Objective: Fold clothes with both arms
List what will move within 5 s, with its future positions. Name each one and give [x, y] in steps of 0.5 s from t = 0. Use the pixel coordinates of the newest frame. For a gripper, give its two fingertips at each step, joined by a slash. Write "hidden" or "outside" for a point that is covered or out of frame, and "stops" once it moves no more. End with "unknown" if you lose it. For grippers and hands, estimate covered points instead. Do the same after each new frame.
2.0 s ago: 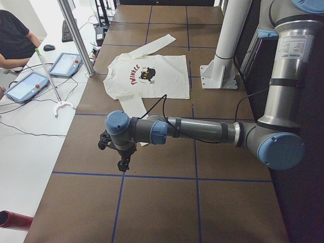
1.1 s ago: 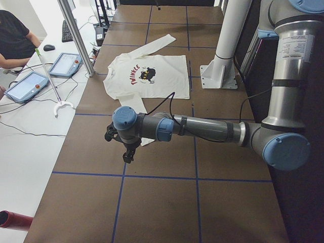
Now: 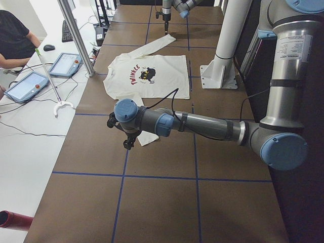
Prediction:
robot's left gripper: [133, 146]/[141, 130] [133, 146]/[141, 130] [133, 143]/[141, 128] [133, 142]/[142, 126] [133, 141]/[142, 125] [133, 139]/[142, 124] [133, 140]/[142, 125] [135, 139]/[143, 123] [138, 145]/[143, 131] [142, 149]/[145, 139] [139, 147]/[141, 139]
robot's right gripper: [166, 35]/[166, 31] [166, 36]/[167, 33] [167, 36]/[167, 34] [168, 35]/[168, 35] [160, 33]/[160, 33] [144, 46]/[144, 46] [145, 77]/[146, 77] [145, 87]/[147, 85] [142, 66]/[147, 63] [144, 40]/[149, 39] [145, 37]/[150, 36]

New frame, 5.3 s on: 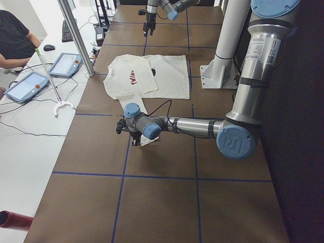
robot's left gripper: [139, 145]/[139, 143] [138, 146]/[140, 142] [140, 147]/[142, 142] [143, 146]/[144, 143] [148, 132]/[148, 132] [146, 85]/[146, 85] [146, 51]/[146, 51] [147, 50]/[147, 49] [149, 49]/[148, 45] [152, 57]/[152, 48] [155, 65]/[155, 58]
robot's right gripper: [145, 37]/[150, 36] [145, 37]/[150, 36] [145, 37]/[150, 36] [145, 37]/[150, 36] [146, 36]/[151, 34] [148, 26]/[153, 25] [151, 17]/[155, 17] [152, 16]/[156, 15] [153, 19]/[157, 18] [161, 34]/[166, 32] [177, 53]/[180, 50]

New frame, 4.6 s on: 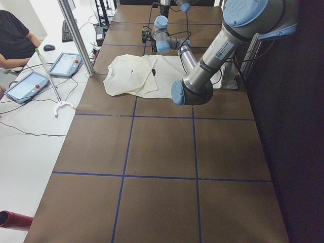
robot's left gripper: [153, 59]/[152, 50] [155, 67]/[155, 59] [156, 69]/[155, 62] [156, 69]/[155, 62] [156, 70]/[155, 62] [158, 75]/[156, 67] [172, 90]/[170, 83] [185, 97]/[181, 91] [189, 100]/[186, 95] stops
robot's right gripper: [164, 39]/[168, 37] [179, 55]/[182, 52] [183, 58]/[186, 55] [183, 57]/[186, 55] [184, 56]/[184, 56] [184, 55]/[184, 55] stops

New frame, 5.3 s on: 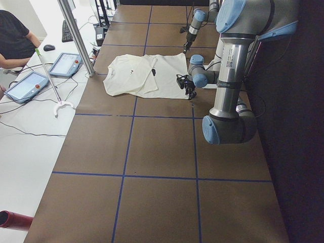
cream long-sleeve shirt: [147, 76] [147, 76] [147, 76] [151, 73] [153, 72] [148, 73] [143, 73] [141, 74] [138, 74] stops
robot's left gripper: [189, 100]/[187, 94] [189, 99]/[187, 96] [188, 97]/[188, 97] [192, 88]/[192, 88] [196, 79]/[196, 79] [171, 80]/[171, 80] [145, 87]/[145, 87] [131, 93]/[131, 93] [125, 90]/[125, 89] [124, 91]/[124, 91] [122, 92]/[122, 91]
robot's right gripper: [184, 54]/[184, 54] [184, 54]/[184, 54] [184, 53]/[184, 53] [187, 48]/[187, 48] [190, 42]/[190, 42] [173, 42]/[173, 42] [152, 43]/[152, 43] [140, 46]/[140, 46] [137, 48]/[137, 47] stops

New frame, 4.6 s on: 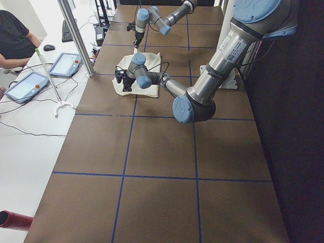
cream long-sleeve shirt: [138, 74] [137, 74] [137, 74] [137, 74] [137, 74] [137, 74] [137, 74] [137, 74] [143, 73] [157, 70] [171, 67]
robot's left gripper: [123, 91]/[123, 91] [122, 92]/[122, 92] [122, 92]/[122, 90] [122, 91]/[121, 89] [122, 91]/[121, 89] [122, 91]/[121, 88] [122, 91]/[121, 88] [122, 91]/[121, 88] [120, 89]/[120, 86] [128, 80]/[128, 77] [145, 74]/[144, 69]
robot's right gripper: [136, 49]/[136, 49] [136, 49]/[136, 49] [134, 50]/[135, 49] [142, 51]/[145, 49] [153, 52]/[157, 50] [156, 54]/[160, 52] [157, 56]/[161, 54] [159, 56]/[160, 55] [170, 53]/[171, 52] [202, 48]/[203, 48] [202, 49]/[204, 45]

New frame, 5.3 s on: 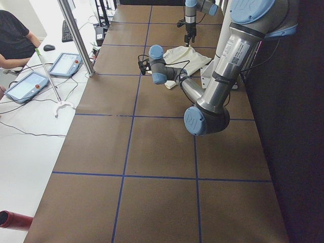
cream long-sleeve shirt: [179, 65] [179, 65] [179, 65] [178, 65] [177, 66] [170, 69] [164, 72] [158, 74] [154, 75] stops
robot's left gripper: [155, 76]/[154, 71] [169, 84]/[165, 78] [173, 87]/[169, 81] [174, 89]/[171, 84] [170, 88]/[170, 88] [155, 84]/[155, 84] [128, 80]/[128, 79] [130, 77]/[128, 72] [138, 77]/[137, 71] stops
robot's right gripper: [186, 47]/[191, 43] [168, 43]/[173, 39] [166, 43]/[171, 39] [166, 43]/[170, 39] [166, 43]/[170, 39] [165, 44]/[170, 41] [164, 45]/[169, 42] [167, 54]/[171, 51] [175, 67]/[177, 61] [179, 67]/[179, 60] [181, 61]/[180, 54]

